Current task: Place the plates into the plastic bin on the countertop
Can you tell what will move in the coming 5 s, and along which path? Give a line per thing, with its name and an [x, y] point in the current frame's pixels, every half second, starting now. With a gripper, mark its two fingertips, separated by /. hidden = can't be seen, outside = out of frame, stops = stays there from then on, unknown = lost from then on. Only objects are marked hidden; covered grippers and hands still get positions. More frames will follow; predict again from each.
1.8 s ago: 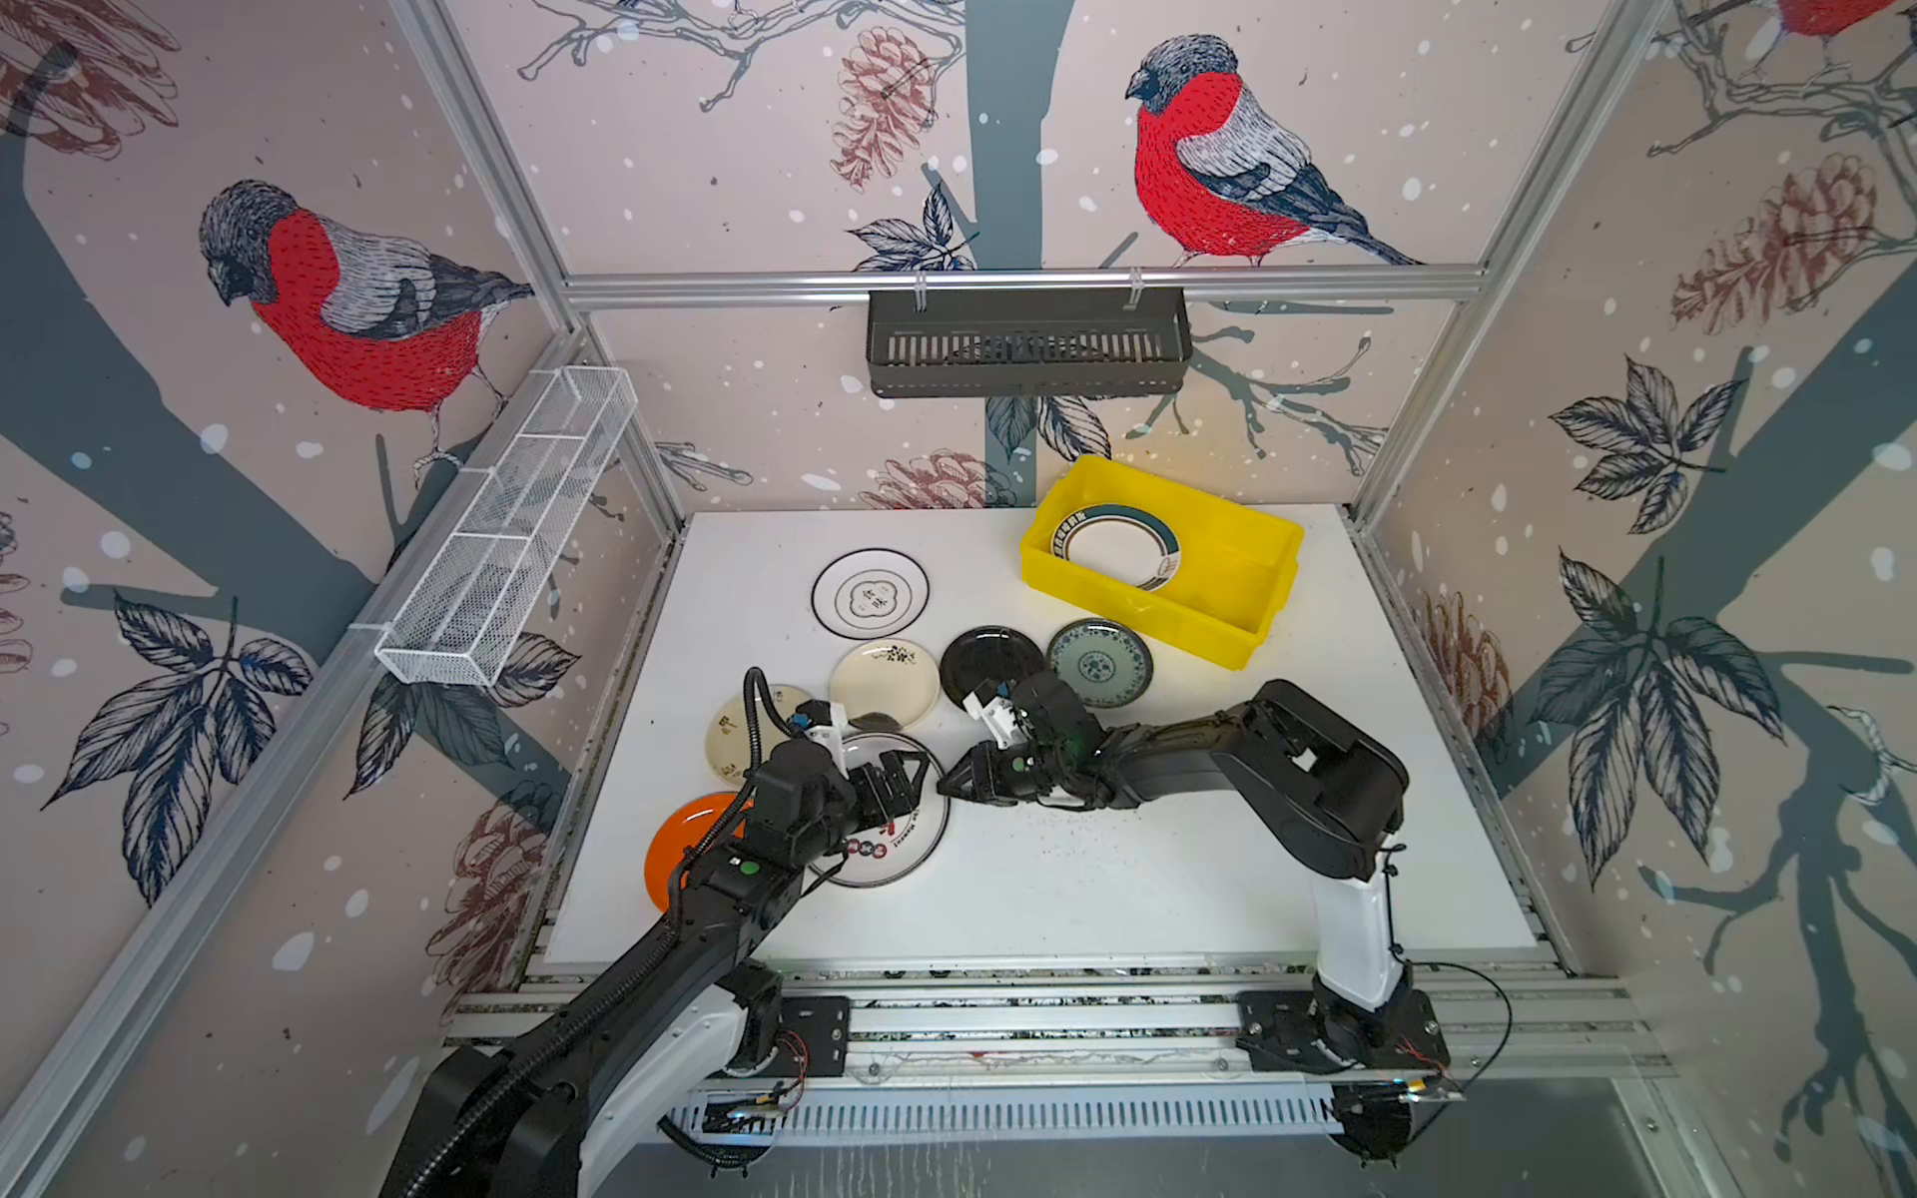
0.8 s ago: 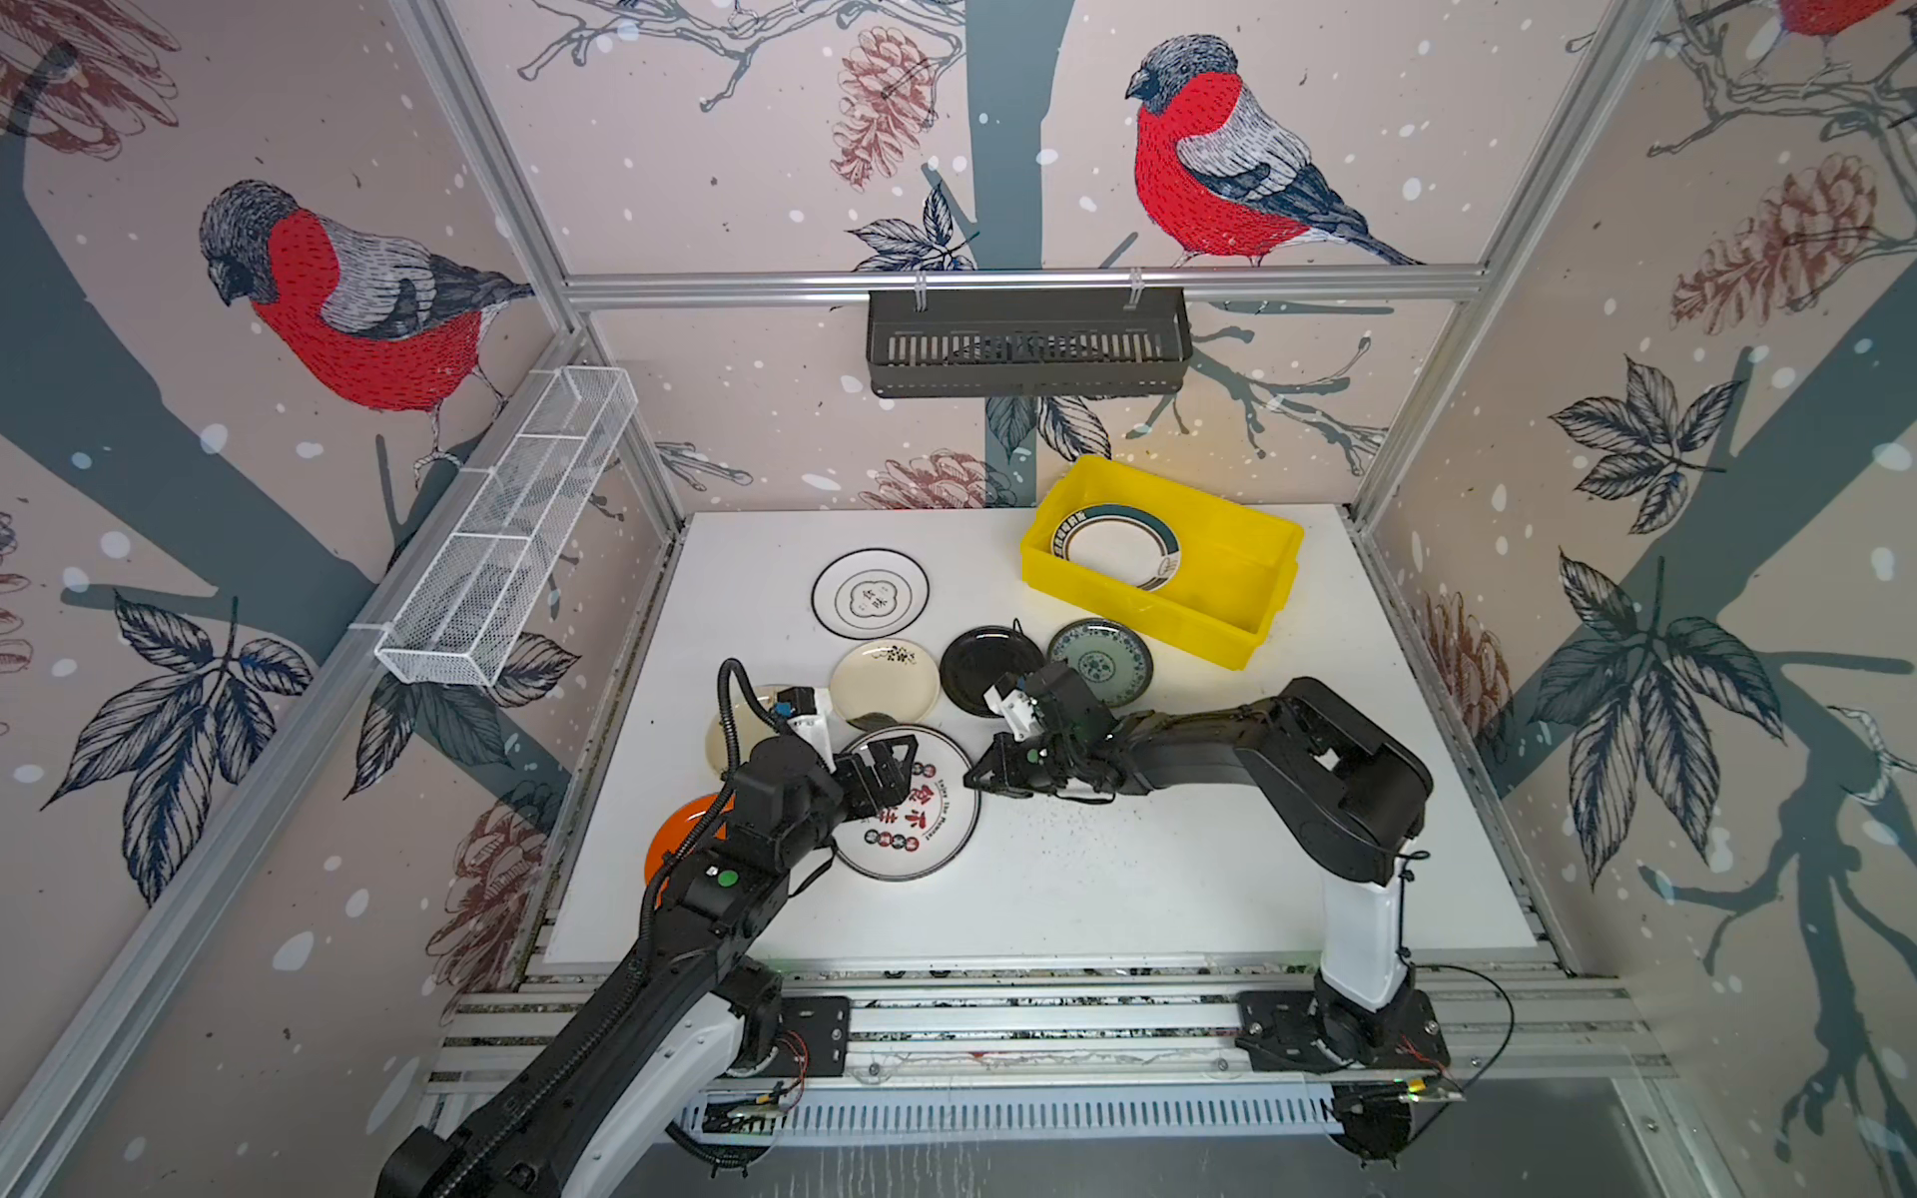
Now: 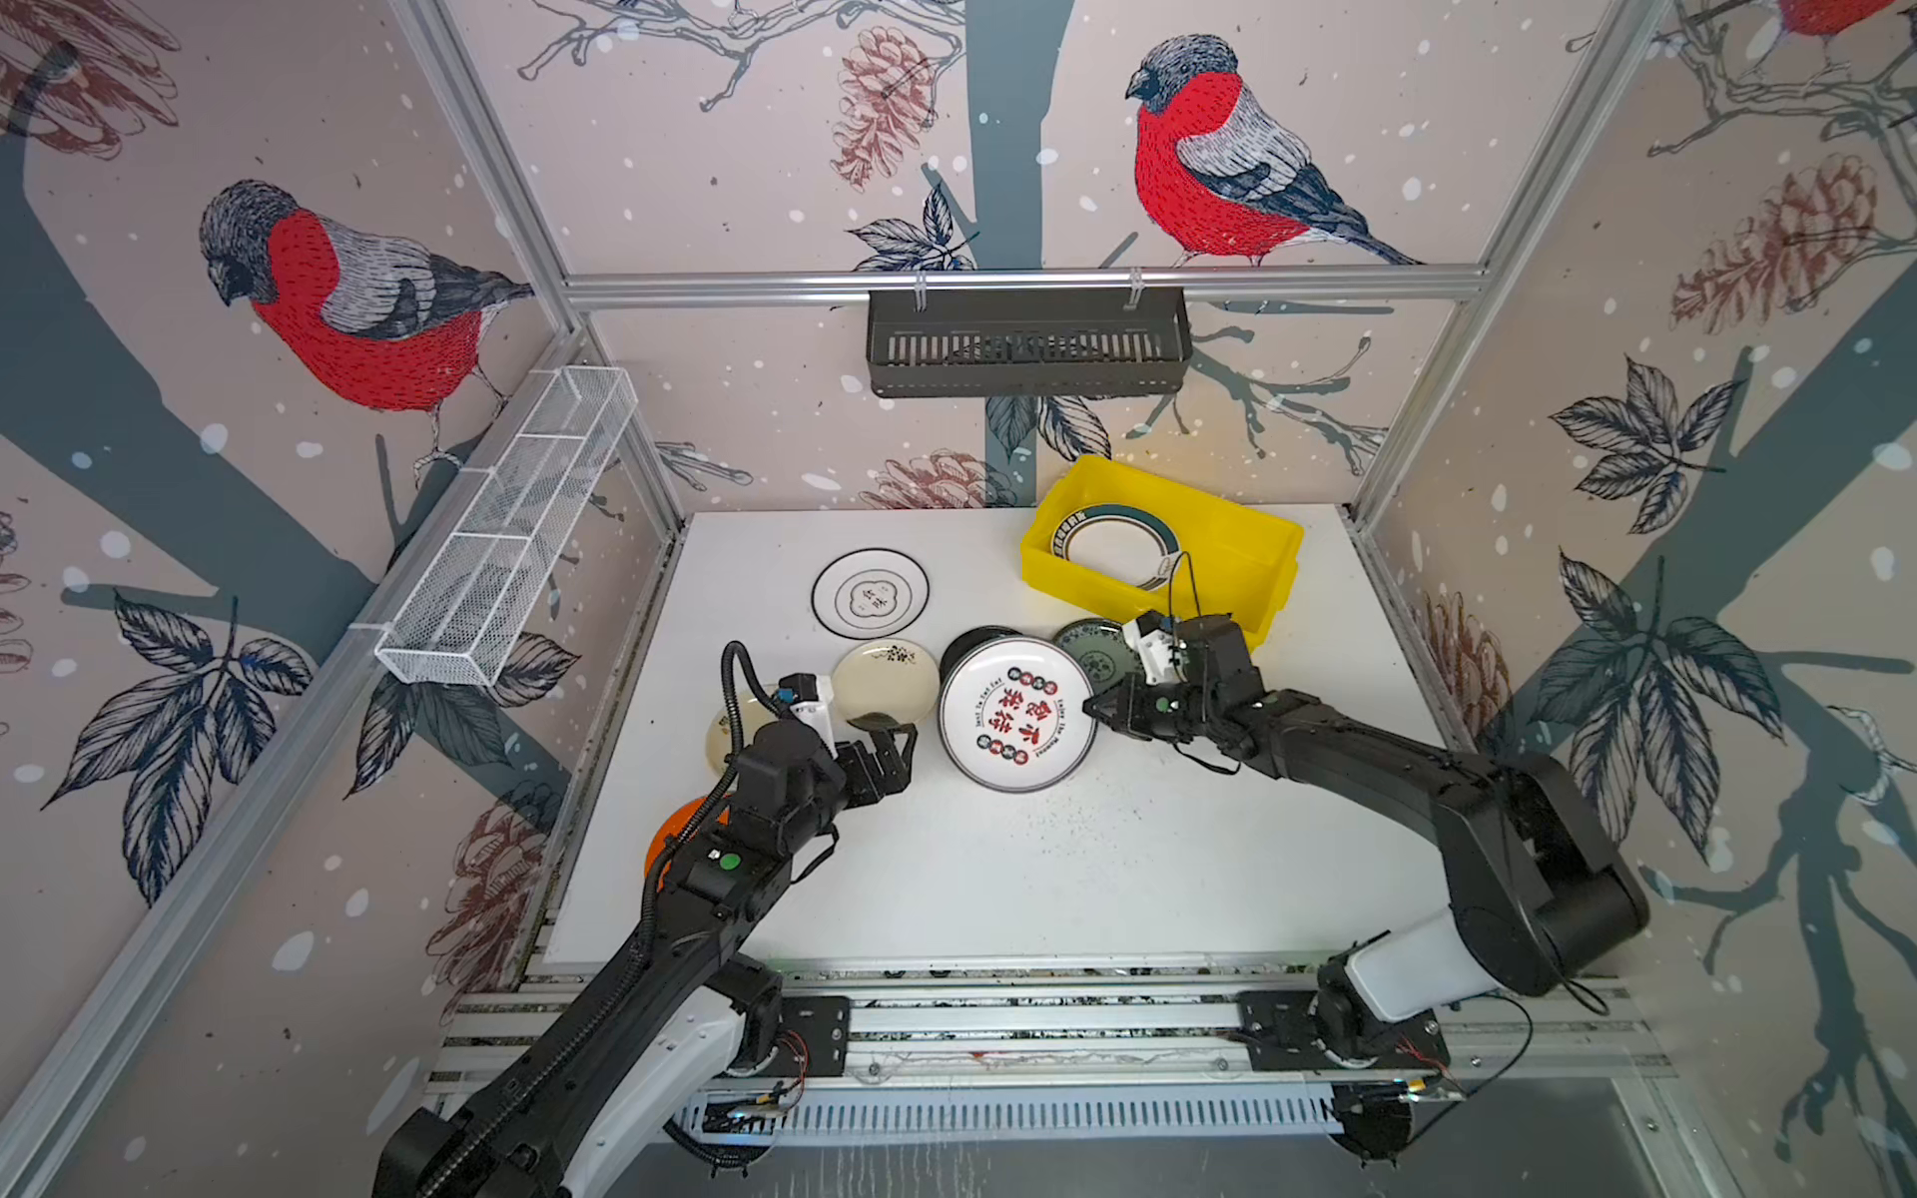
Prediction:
white plate with red characters: [1018, 713] [1083, 594] [1126, 519] [1137, 503] [1130, 507] [1113, 541] stops
robot's left gripper: [852, 745]/[912, 729] [850, 737]/[913, 724] [866, 713]/[928, 703] [871, 692]/[934, 685] [870, 687]/[934, 681] [874, 662]/[939, 656] [862, 621]/[929, 613] [822, 602]/[873, 580] [812, 589]/[842, 570] [795, 607]/[829, 588] [807, 614]/[834, 598]
robot's right gripper: [1085, 706]/[1088, 707] [1159, 604]/[1161, 606] [1192, 532]/[1194, 534] [1192, 511]/[1195, 514] [1170, 518]/[1174, 520] [1157, 538]/[1175, 549] [1166, 539]/[1198, 560] [1131, 575]/[1171, 588] [1154, 607]/[1202, 609] [1161, 629]/[1213, 629] [1168, 632]/[1222, 635]

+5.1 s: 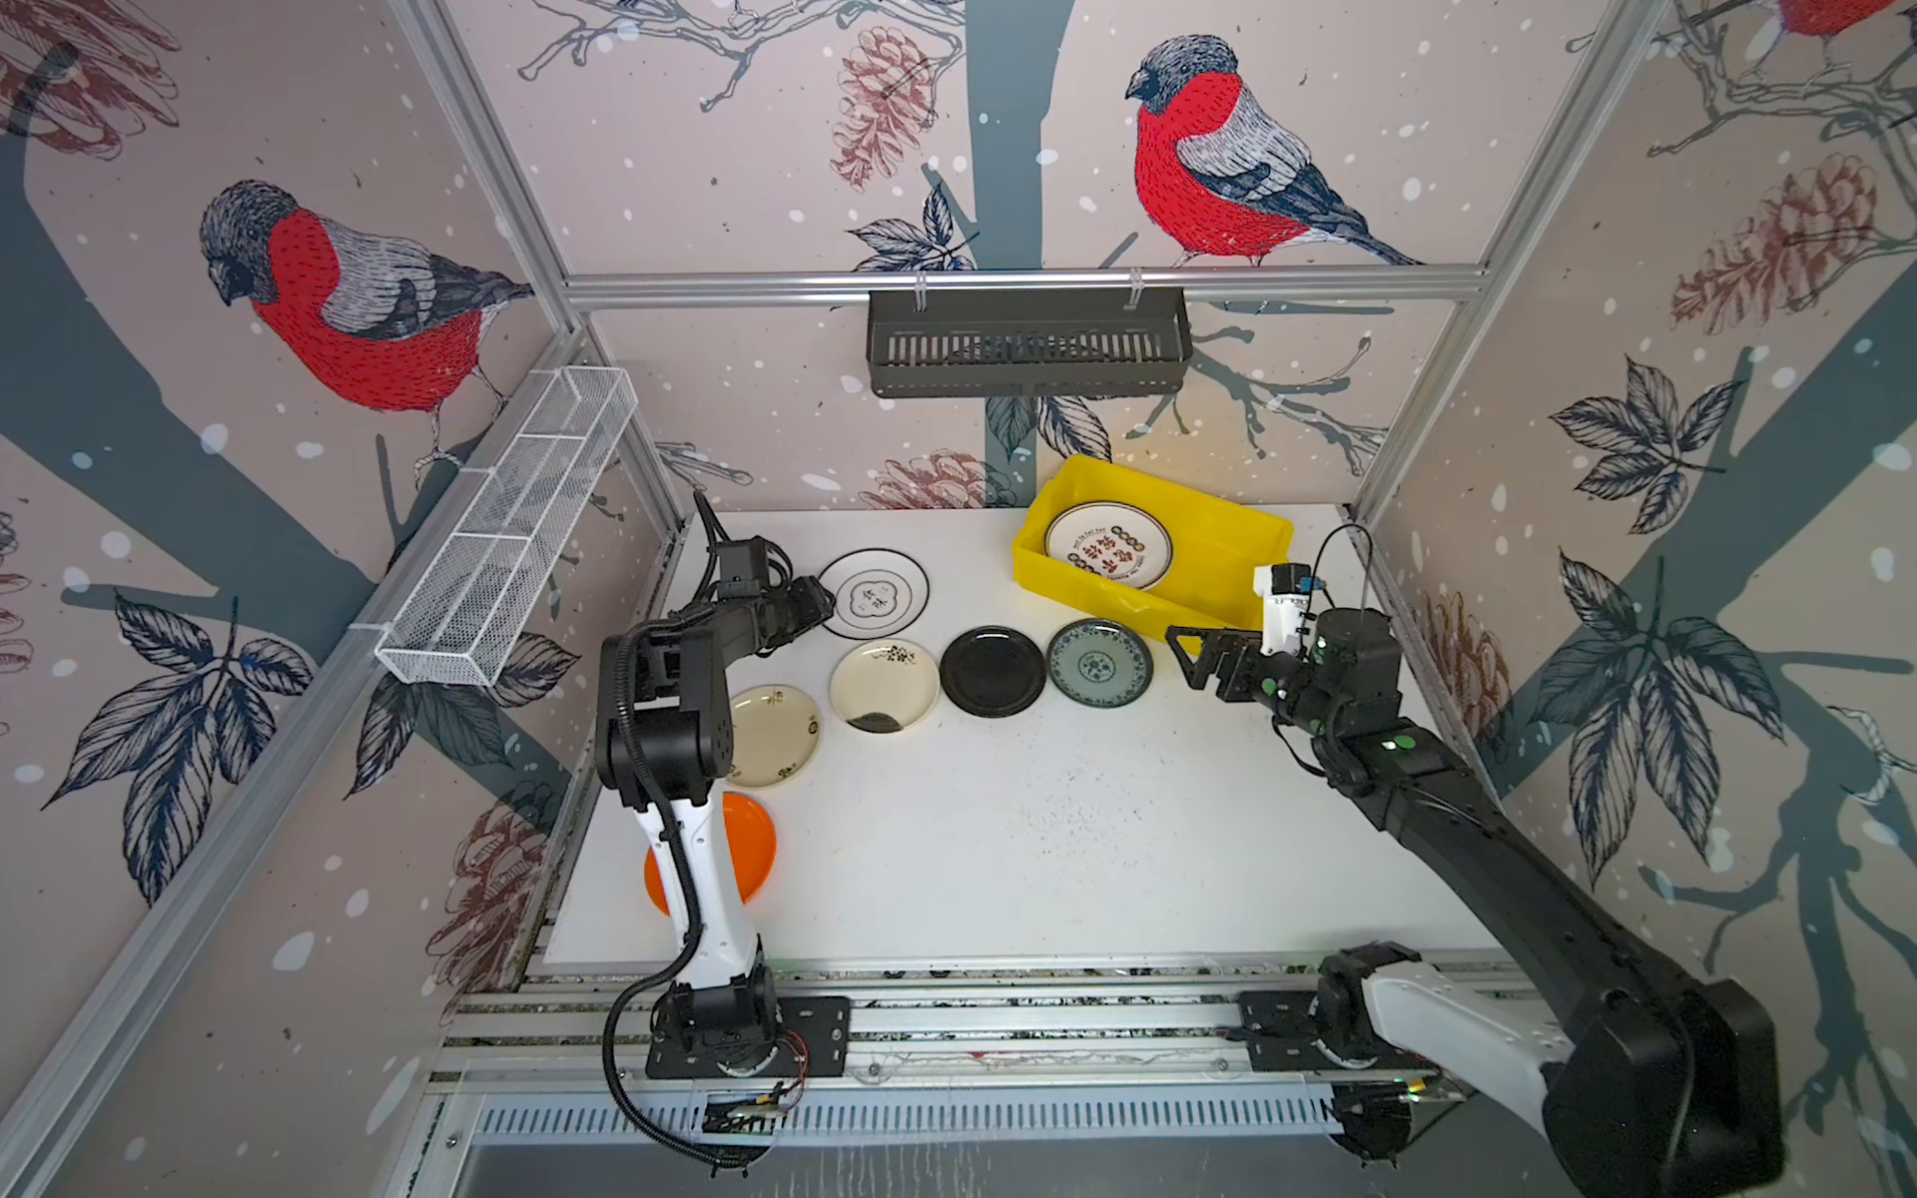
white plate with black rings: [869, 593] [873, 593] [880, 589] [885, 594] [928, 577] [1014, 586] [1057, 589] [1085, 570] [1122, 530] [1130, 513] [1113, 534]
robot's left gripper: [807, 614]/[835, 598] [819, 608]/[835, 598] [824, 602]/[832, 598] [831, 588]/[833, 586] [859, 564]/[862, 563] [953, 582]/[955, 580] [999, 580]/[1001, 579] [1003, 586]/[1015, 578] [973, 577]/[1015, 566] [944, 589]/[1001, 588] [899, 613]/[965, 610]
robot's right gripper: [1170, 631]/[1223, 635] [1170, 639]/[1223, 645] [1168, 643]/[1220, 652] [1159, 648]/[1209, 658] [1110, 649]/[1155, 656] [1078, 630]/[1112, 636] [1090, 614]/[1105, 618] [1105, 597]/[1108, 598] [1160, 544]/[1162, 547] [1150, 527]/[1153, 530] [1123, 529]/[1162, 552]

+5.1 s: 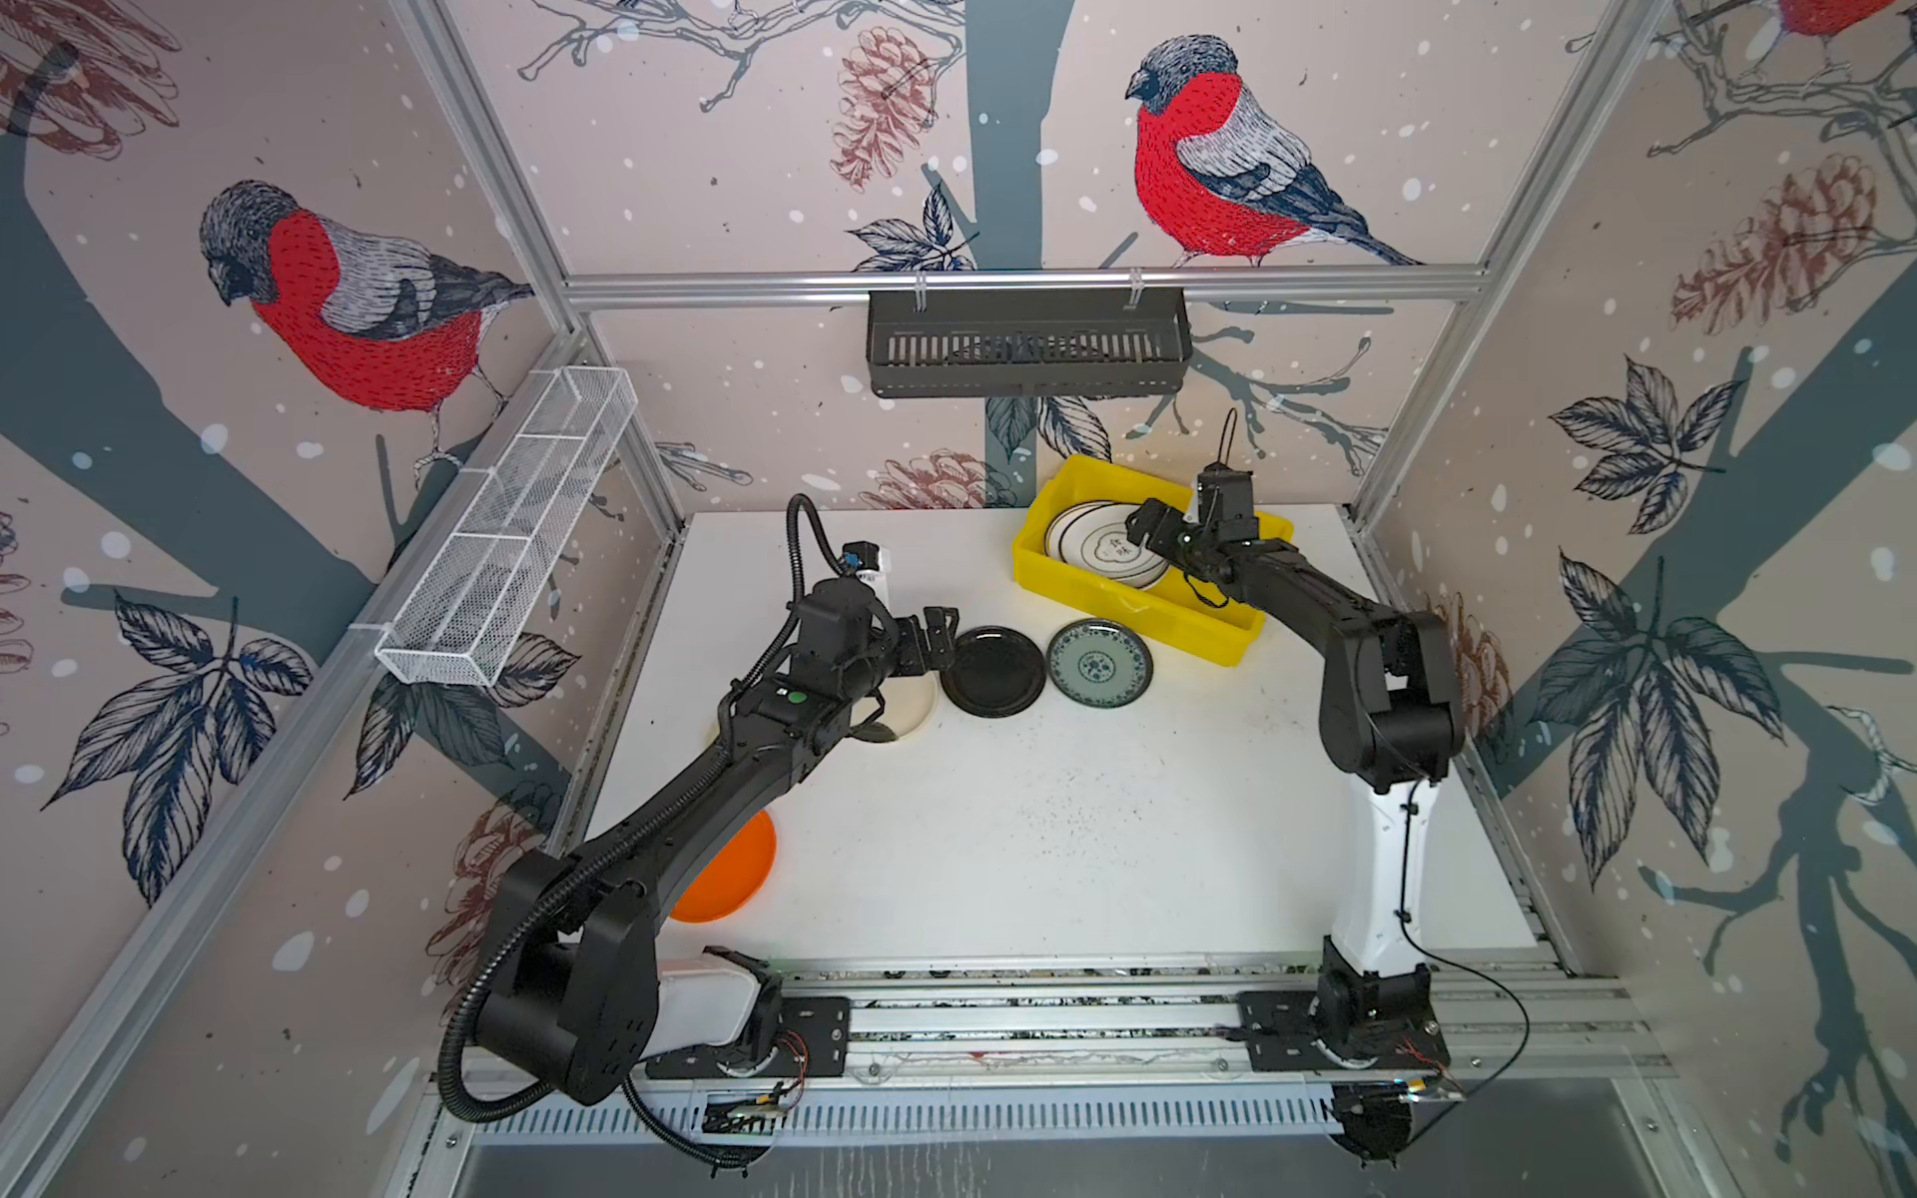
robot's left gripper: [888, 618]/[955, 613] [876, 628]/[943, 619] [900, 641]/[962, 634] [911, 635]/[971, 629] [912, 649]/[971, 644] [911, 644]/[970, 639] [902, 645]/[963, 642] stops
robot's right gripper: [1126, 519]/[1175, 545] [1176, 531]/[1235, 557] [1161, 610]/[1211, 631] [1121, 709]/[1166, 724] [1117, 705]/[1152, 724] [1121, 698]/[1154, 718] [1118, 688]/[1149, 709] [1119, 688]/[1148, 705] [1122, 675]/[1140, 687] stops

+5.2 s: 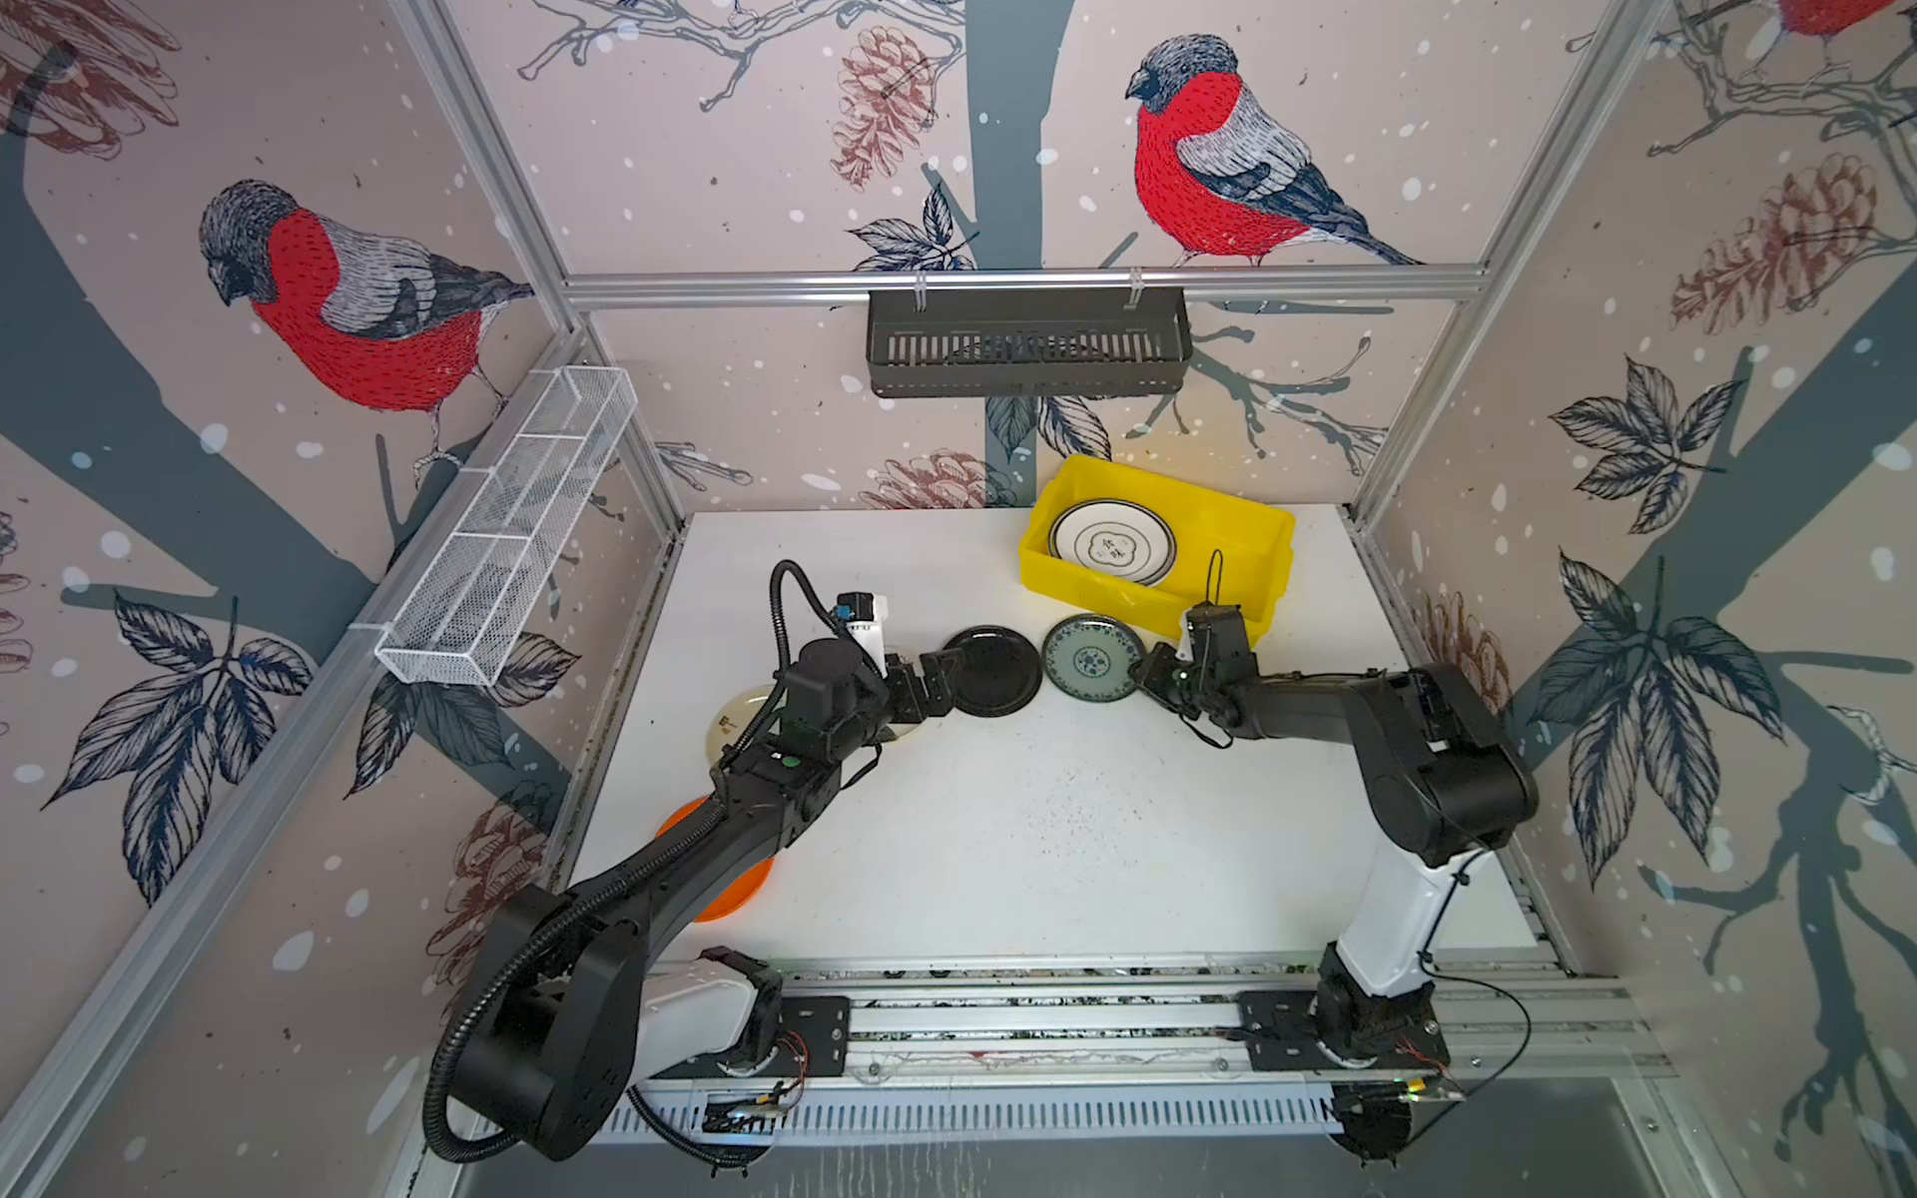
teal patterned plate: [1093, 659] [1087, 659] [1111, 672] [1135, 675] [1161, 616] [1168, 542] [1138, 511] [1118, 524] [1126, 538] stops
robot's right gripper: [1131, 669]/[1142, 678] [1129, 671]/[1133, 674] [1152, 686]/[1156, 689] [1183, 691]/[1187, 694] [1220, 640]/[1224, 643] [1211, 535]/[1215, 537] [1177, 510]/[1181, 512] [1150, 530]/[1160, 537] [1142, 521]/[1193, 549] [1066, 663]/[1110, 674] [1032, 693]/[1061, 702]

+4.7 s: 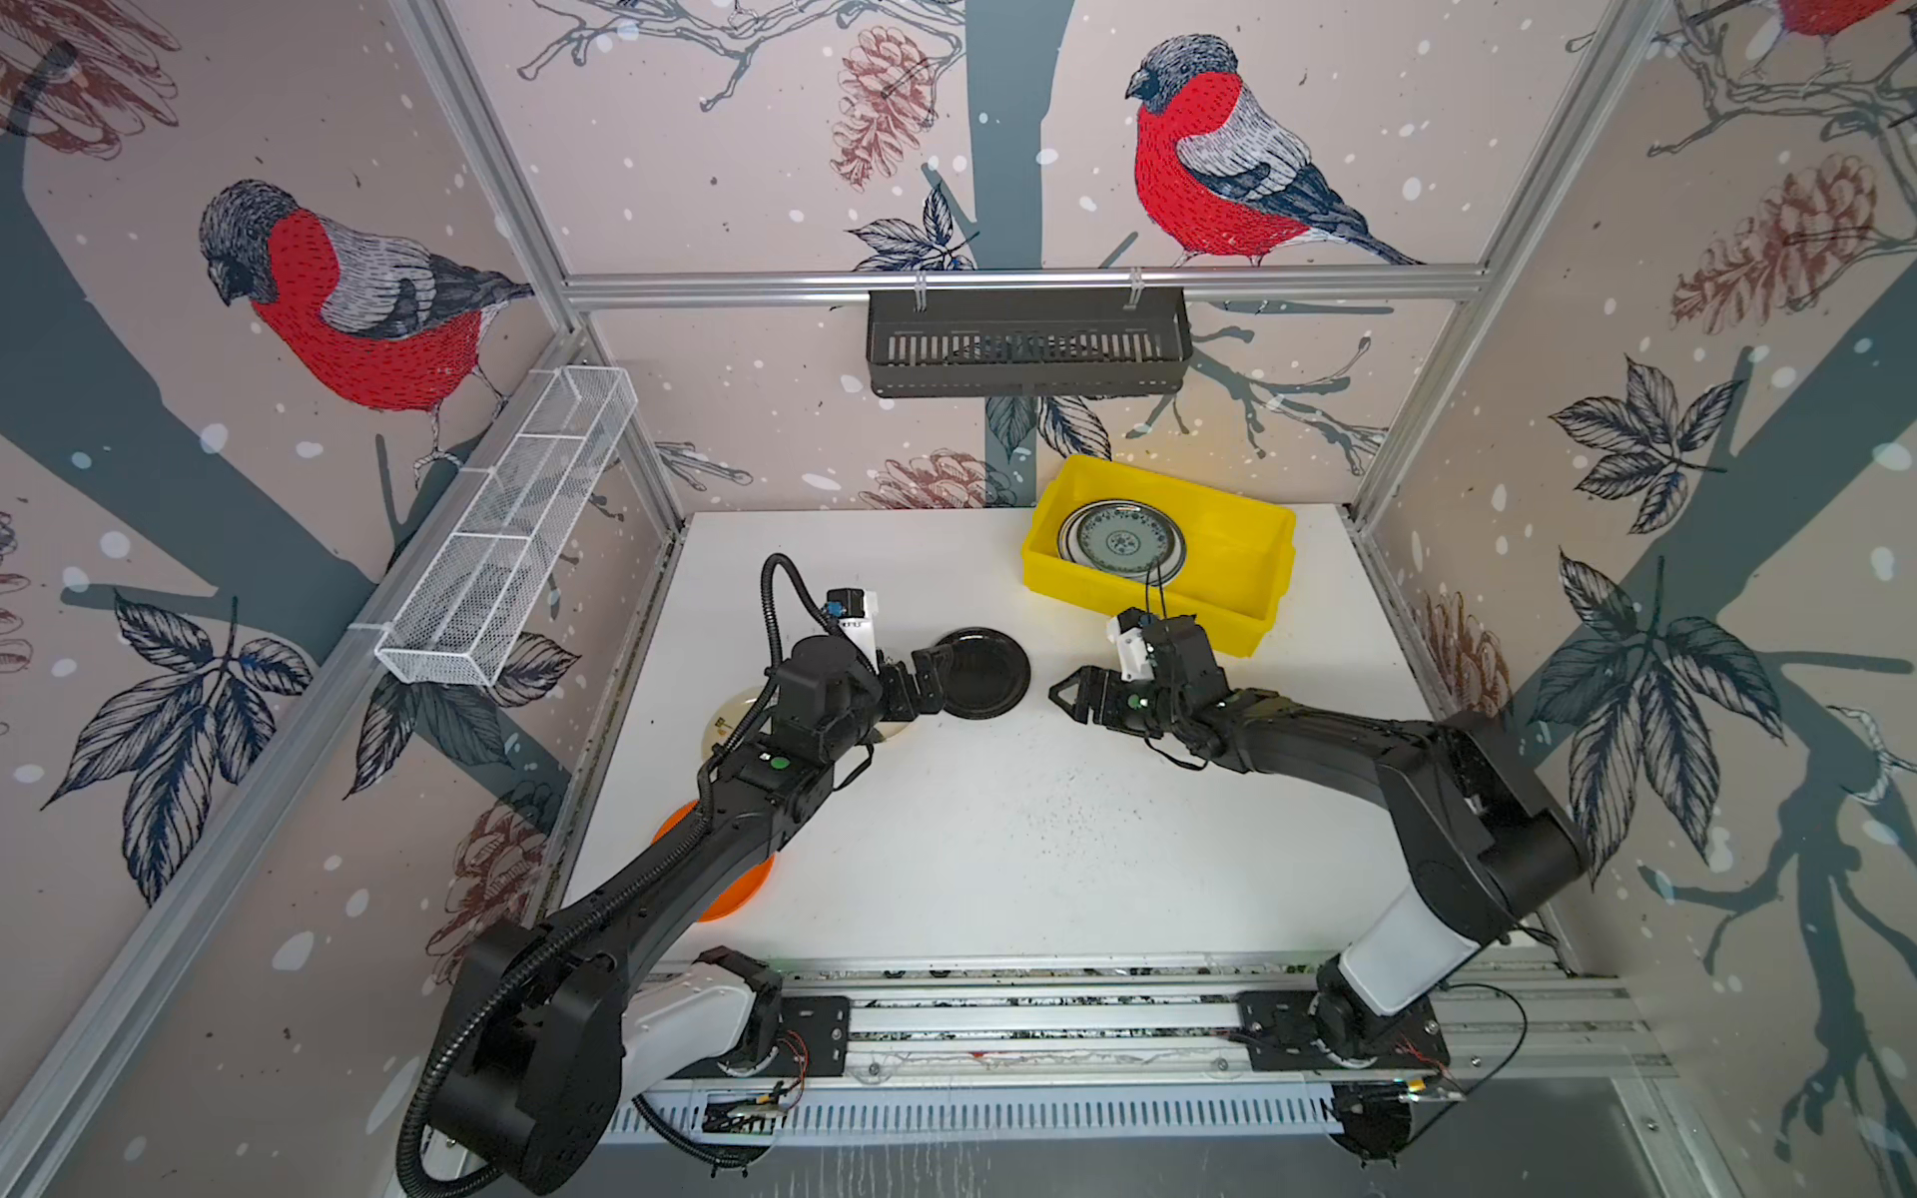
black plate: [977, 674] [977, 674] [977, 674] [978, 676] [996, 661] [1059, 586] [1122, 520] stops
robot's left gripper: [884, 653]/[948, 651] [893, 682]/[952, 673] [898, 694]/[954, 682] [885, 700]/[942, 686] [877, 703]/[935, 689] [882, 702]/[938, 689] [883, 696]/[939, 684] [882, 697]/[939, 686] [882, 694]/[939, 683] [877, 688]/[935, 678] [849, 691]/[911, 677]
robot's right gripper: [1051, 694]/[1090, 704] [1023, 686]/[1047, 696] [1015, 677]/[1032, 684] [1018, 671]/[1025, 673] [1036, 667]/[1040, 669] [1121, 584]/[1124, 586] [1177, 523]/[1181, 525] [1171, 526]/[1175, 528] [1162, 532]/[1173, 537] [1131, 518]/[1190, 539] [1042, 598]/[1095, 606]

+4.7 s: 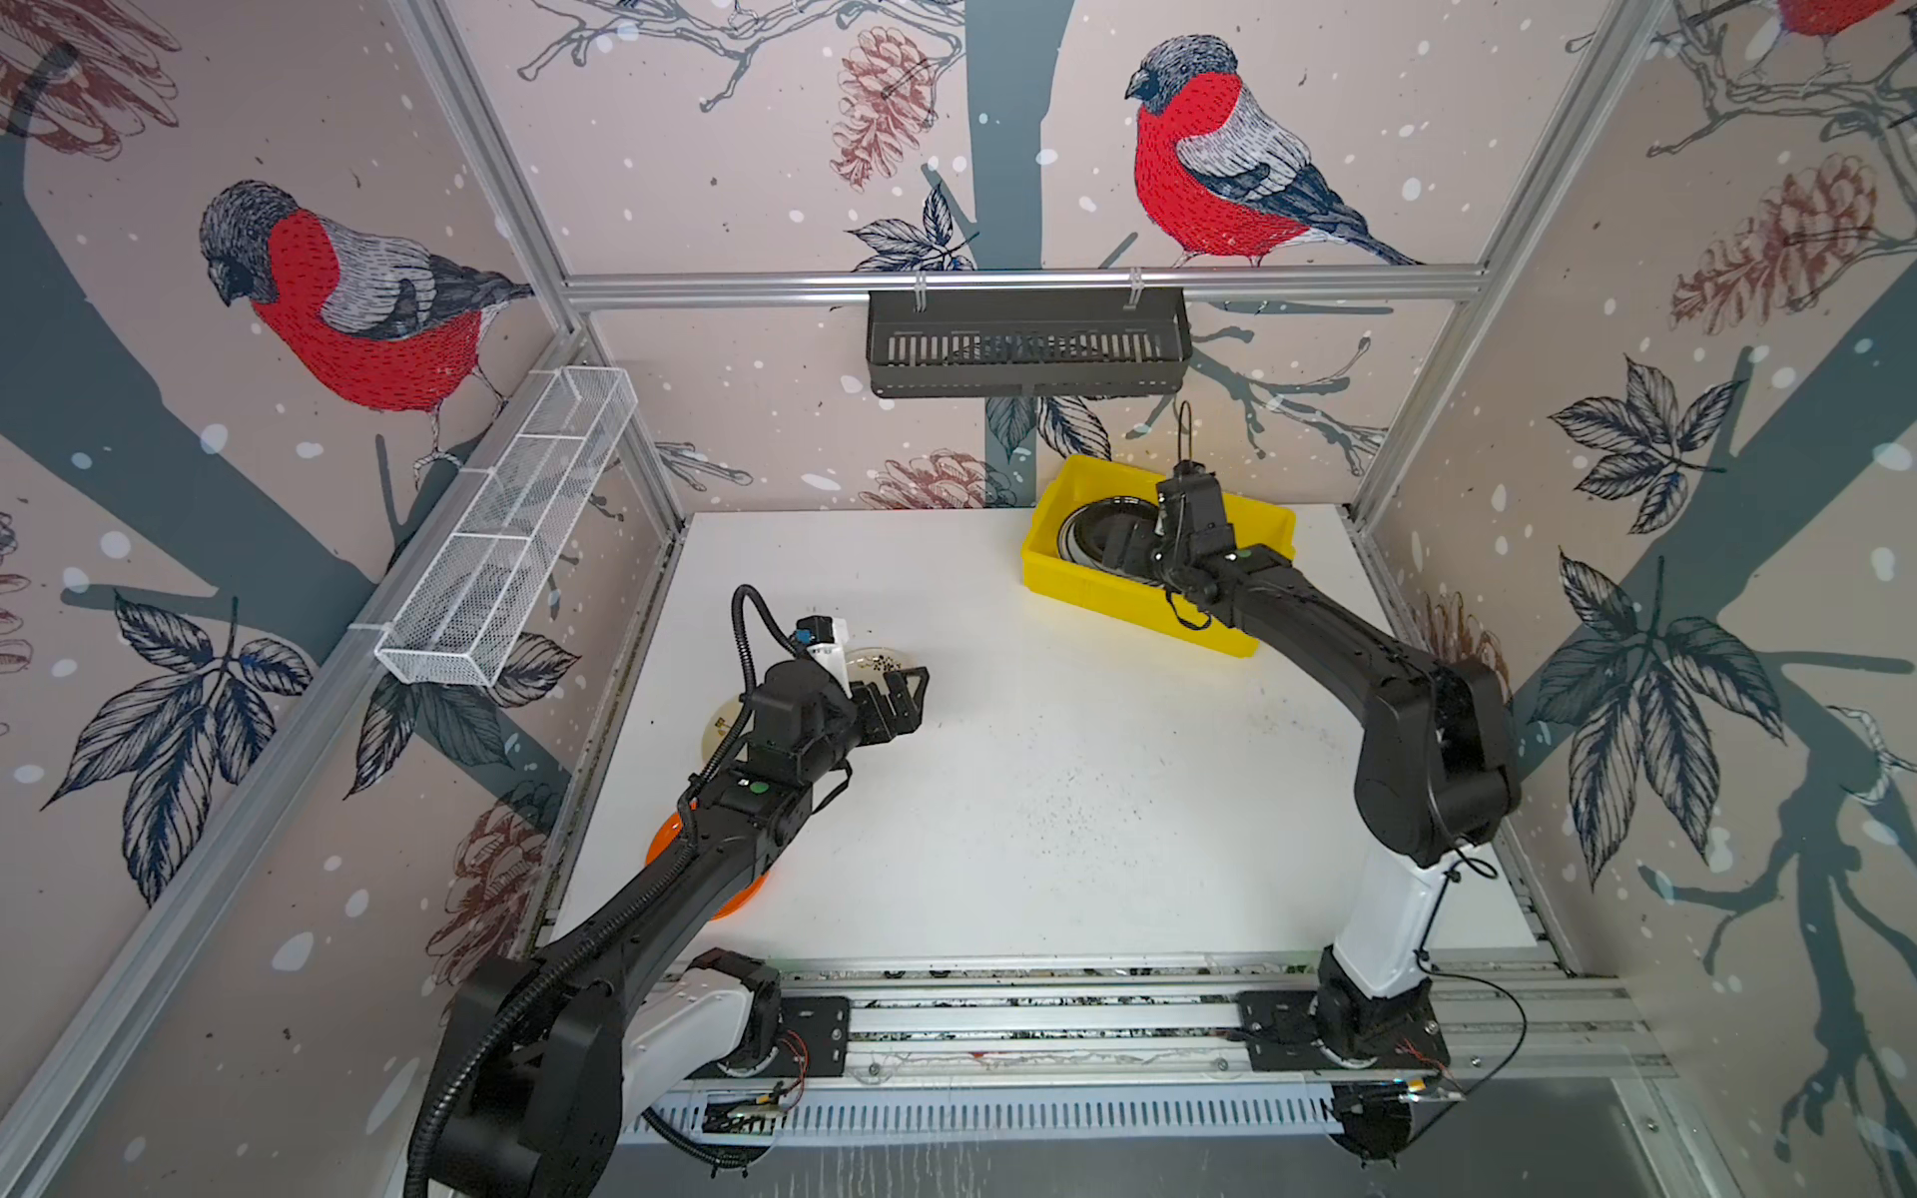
cream plate with dark patch: [866, 695] [866, 695] [866, 695] [866, 695] [866, 695] [866, 695] [870, 697] [893, 701] [939, 686] [988, 655] [1014, 607]
robot's left gripper: [866, 684]/[925, 673] [851, 699]/[912, 683] [840, 722]/[901, 703] [837, 723]/[898, 704] [835, 726]/[897, 707] [836, 727]/[897, 710] [835, 727]/[898, 710] [836, 729]/[899, 713] [841, 728]/[903, 712] [844, 718]/[906, 703] [850, 709]/[911, 695]
robot's right gripper: [1109, 537]/[1171, 553] [987, 649]/[1029, 652] [916, 690]/[953, 689] [907, 700]/[942, 699] [904, 697]/[929, 697] [901, 699]/[918, 698] [915, 694]/[922, 695] [943, 685]/[946, 685] [986, 678]/[990, 679] [1033, 652]/[1037, 653] [1066, 602]/[1069, 603]

